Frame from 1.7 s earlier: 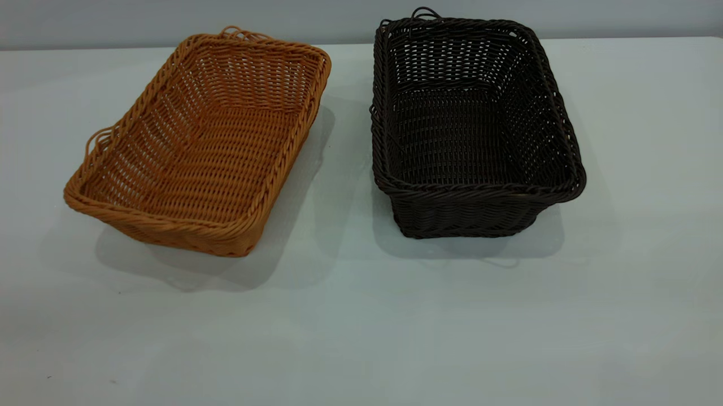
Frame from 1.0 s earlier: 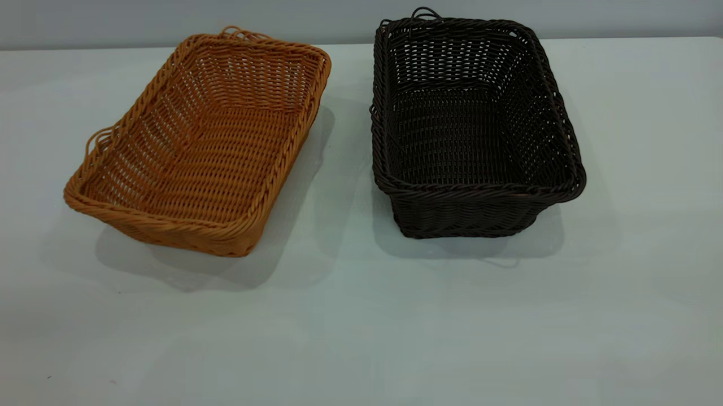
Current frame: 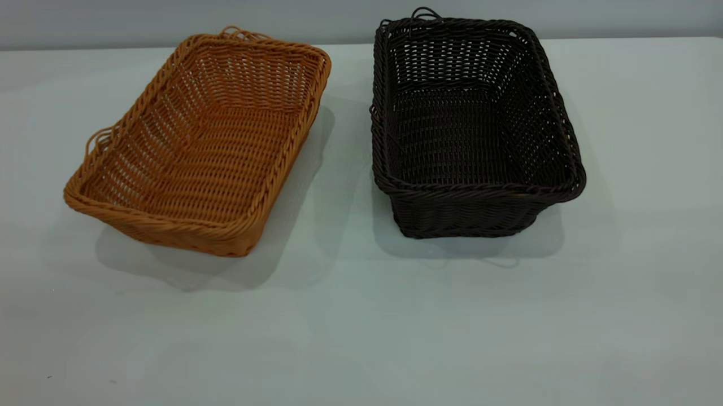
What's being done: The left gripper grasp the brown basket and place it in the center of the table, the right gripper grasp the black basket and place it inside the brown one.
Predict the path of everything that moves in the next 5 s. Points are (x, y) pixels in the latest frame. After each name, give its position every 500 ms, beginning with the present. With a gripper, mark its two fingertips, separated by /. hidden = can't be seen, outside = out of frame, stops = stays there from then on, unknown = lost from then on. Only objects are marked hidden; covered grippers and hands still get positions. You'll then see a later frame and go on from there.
brown wicker basket: (203, 147) (203, 147) (203, 147) (203, 147) (203, 147) (203, 147) (203, 147) (207, 145) (225, 140) (249, 163) (288, 190)
black wicker basket: (471, 127) (471, 127) (471, 127) (471, 127) (471, 127) (470, 126) (470, 125) (467, 123) (464, 98) (516, 15) (541, 11)
robot's left gripper: outside outside outside outside outside outside/(32, 45) (108, 91)/(149, 86) (145, 155)/(178, 153) (160, 151)/(166, 150) (228, 138)/(231, 142) (312, 158)/(311, 163)
robot's right gripper: outside outside (465, 210)/(521, 221) (390, 180)/(421, 232) (439, 185)/(457, 230) (473, 175)/(487, 217) (469, 174)/(483, 217) (471, 178)/(483, 213) (486, 182)/(488, 189) (575, 44)/(580, 52) (630, 24)/(635, 31)

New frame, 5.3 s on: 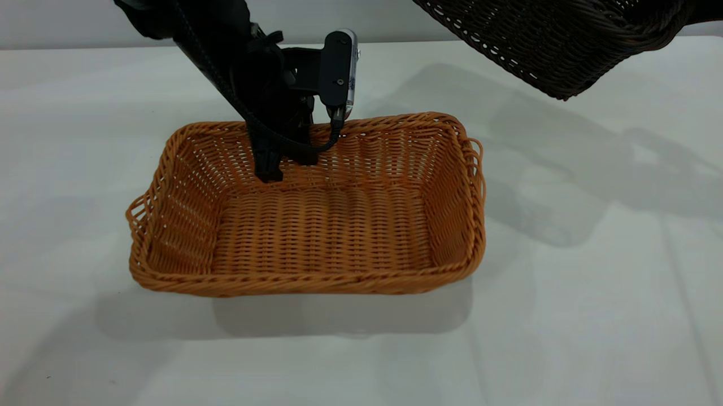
brown wicker basket: (310, 205) (317, 199) (323, 194) (323, 194) (327, 194) stops
black wicker basket: (556, 9) (556, 5) (523, 22) (380, 104) (328, 152) (332, 161) stops
robot's left gripper: (313, 155)/(312, 163) (322, 91)/(323, 128) outside outside outside outside stops
robot's right gripper: (629, 23)/(634, 30) outside/(635, 3) outside (484, 90)/(492, 92) (461, 150)/(470, 152) (461, 101)/(511, 108) outside outside stops

